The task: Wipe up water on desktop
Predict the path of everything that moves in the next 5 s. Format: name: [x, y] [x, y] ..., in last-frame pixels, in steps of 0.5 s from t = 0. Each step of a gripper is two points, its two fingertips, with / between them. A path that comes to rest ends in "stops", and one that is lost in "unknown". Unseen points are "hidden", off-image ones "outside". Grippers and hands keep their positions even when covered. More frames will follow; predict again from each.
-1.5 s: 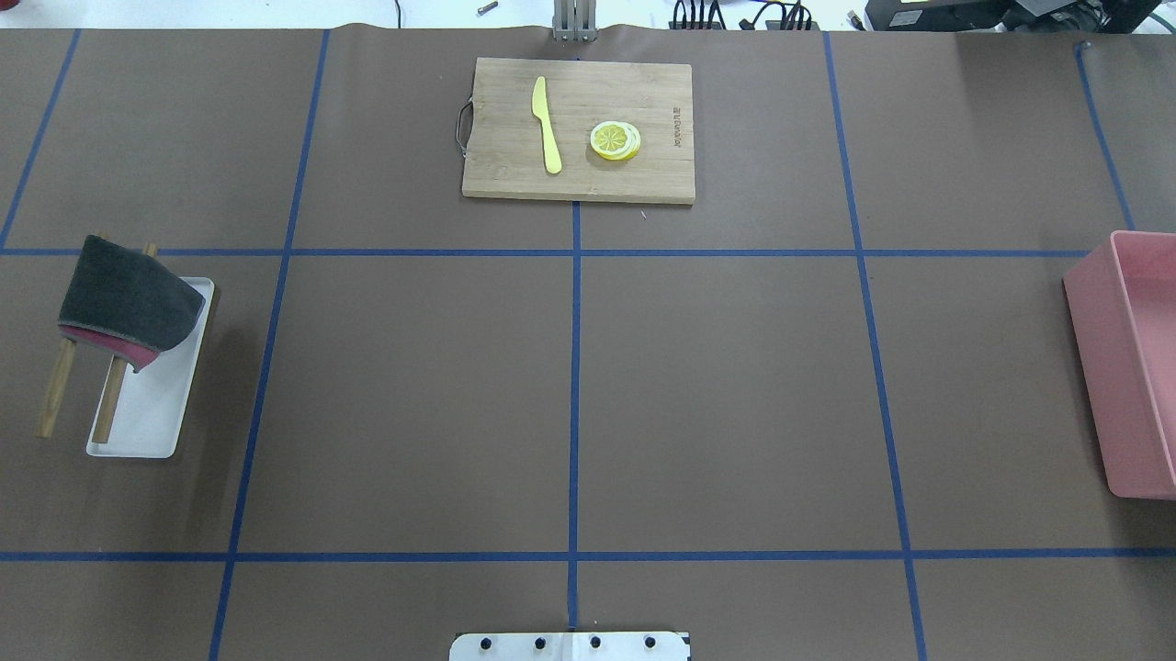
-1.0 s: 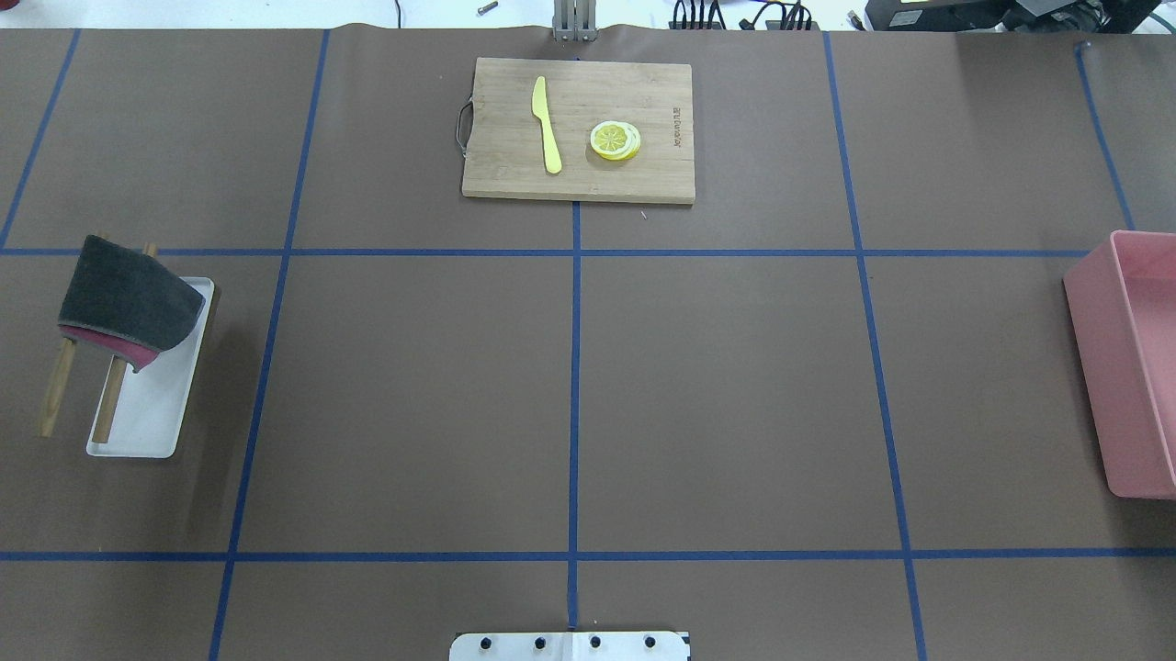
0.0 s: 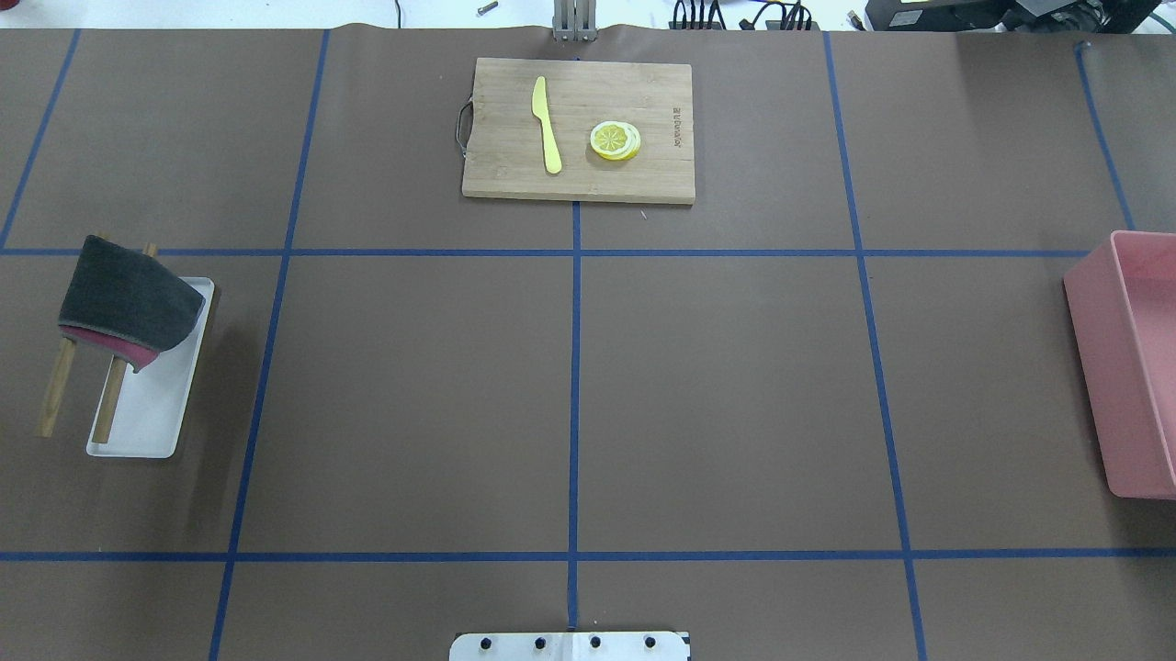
grey and pink cloth: [129, 301] [129, 301] [129, 301] [129, 301] [129, 301] [129, 301] [129, 301] [129, 301] [128, 302] [136, 282] [161, 225]
robot's left gripper: outside outside outside outside outside outside/[31, 197] [22, 253]/[89, 238] [55, 269]/[110, 259] [86, 268]/[94, 266] [66, 270]/[67, 269] [34, 213]/[36, 212]

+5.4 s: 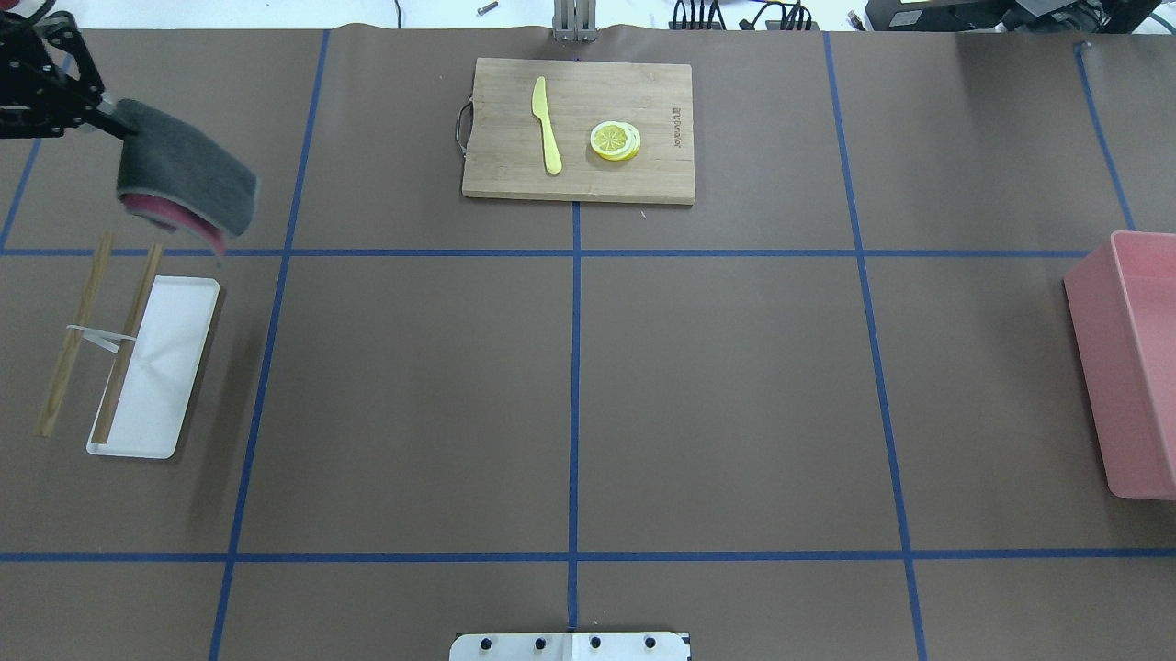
grey and pink cloth: [184, 174] [322, 194] [404, 207] [478, 219] [552, 231] [579, 246] [596, 262] [605, 274] [607, 277] [631, 268] [756, 268]
robot's left gripper: [131, 133]/[132, 132] [288, 147]/[289, 145] [363, 163]/[364, 162] [430, 159]/[431, 158] [525, 182]/[525, 181] [573, 210]/[573, 209] [589, 224]/[589, 223] [588, 228]/[588, 226] [583, 232]/[584, 226] [519, 254]/[545, 176] [403, 203]/[445, 126]
robot's right gripper: outside [1064, 158]/[1111, 135] [901, 176]/[939, 137] [749, 213]/[793, 167] [654, 261]/[706, 217] [623, 294]/[673, 248] [610, 305]/[657, 261] [617, 289]/[633, 274] [625, 283]/[627, 281] [656, 275]/[658, 274] [790, 251]/[793, 250]

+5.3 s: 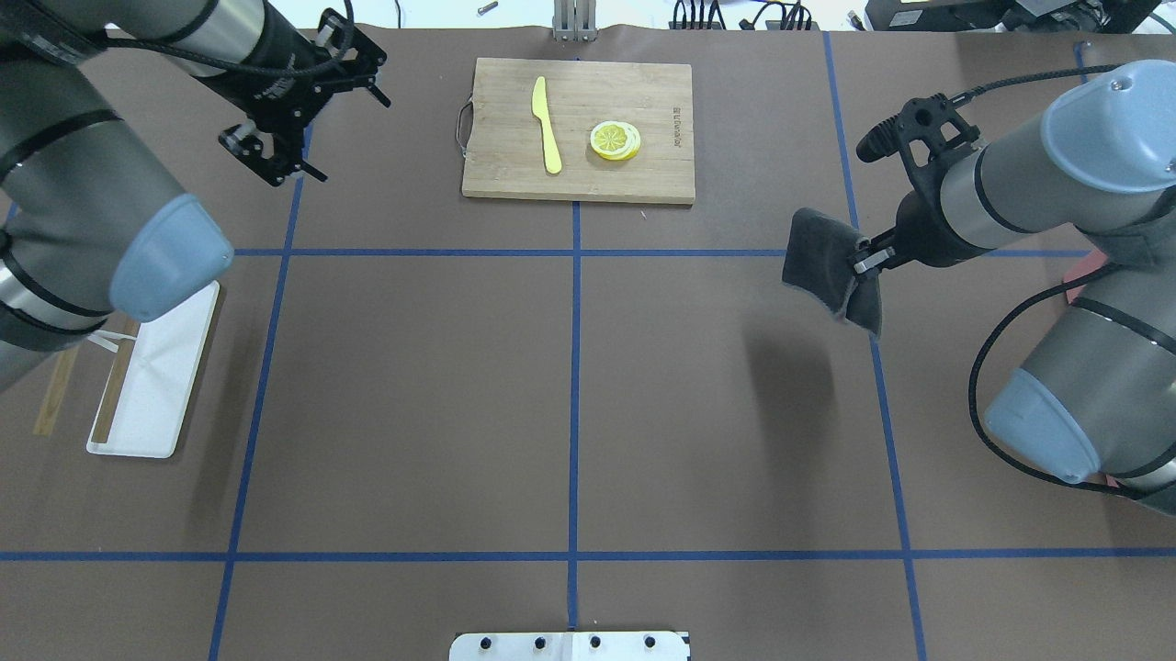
grey and pink cloth: [831, 268] [933, 283] [973, 286] [927, 341] [896, 363] [865, 381] [835, 400] [875, 363] [908, 340] [906, 366] [818, 456]
robot's left gripper: [324, 171]/[381, 104] [152, 153]/[235, 116] [73, 155]/[163, 131] [54, 154]/[145, 133] [50, 156]/[141, 136] [45, 151]/[137, 133] [49, 145]/[142, 127] [52, 141]/[144, 123] [46, 145]/[139, 126] [29, 147]/[123, 129] [23, 146]/[116, 130]
robot's right gripper: [853, 268]/[856, 266] [958, 279]/[961, 277] [991, 287]/[993, 285] [903, 338]/[905, 336] [821, 385]/[824, 384] [764, 435]/[767, 433] [796, 401]/[798, 400] [860, 355]/[862, 354] [912, 335]/[915, 333] [866, 395]/[869, 394] [770, 471]/[773, 469]

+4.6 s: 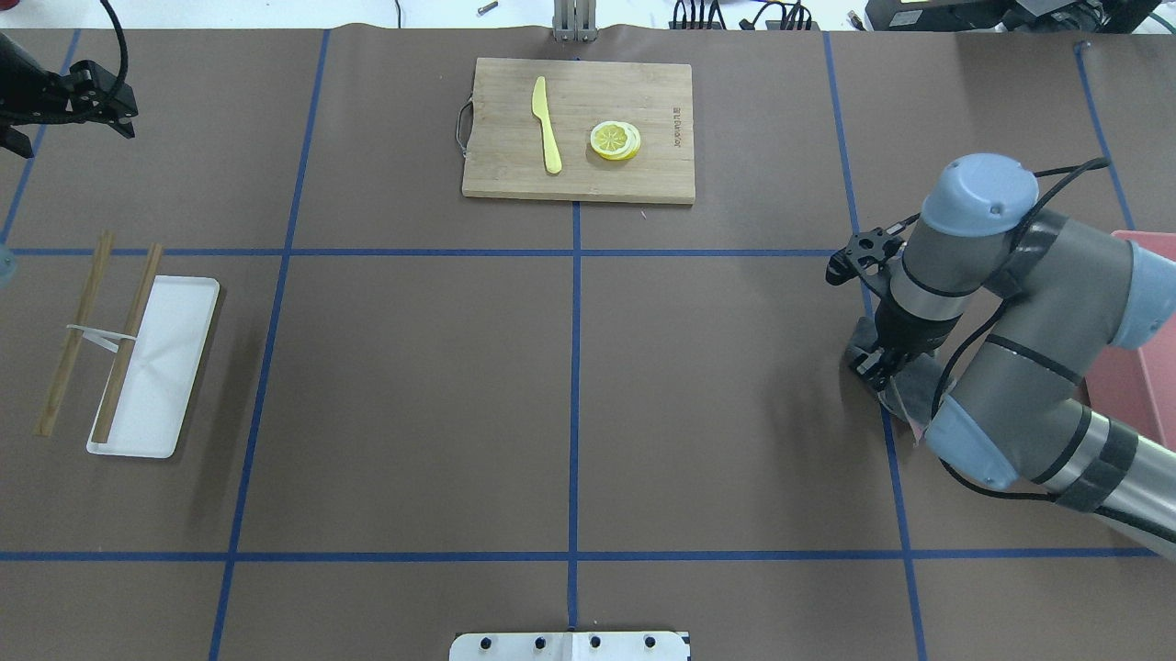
grey and pink cloth: [902, 375] [797, 477] [801, 443] [843, 371] [879, 279] [988, 209] hidden hidden hidden hidden [1163, 373]
robot's left gripper: [29, 148]/[122, 130] [22, 146]/[116, 129] [24, 145]/[117, 128] [27, 142]/[121, 126] [26, 143]/[120, 126] [26, 143]/[120, 126] [24, 143]/[118, 126] [24, 142]/[118, 125] [23, 142]/[117, 125] outside/[60, 118] outside
robot's right gripper: [853, 409]/[855, 408] [754, 480]/[757, 478] [765, 431]/[768, 429] [818, 357]/[821, 356] [882, 276]/[885, 275] [999, 191]/[1002, 190] outside outside outside outside outside

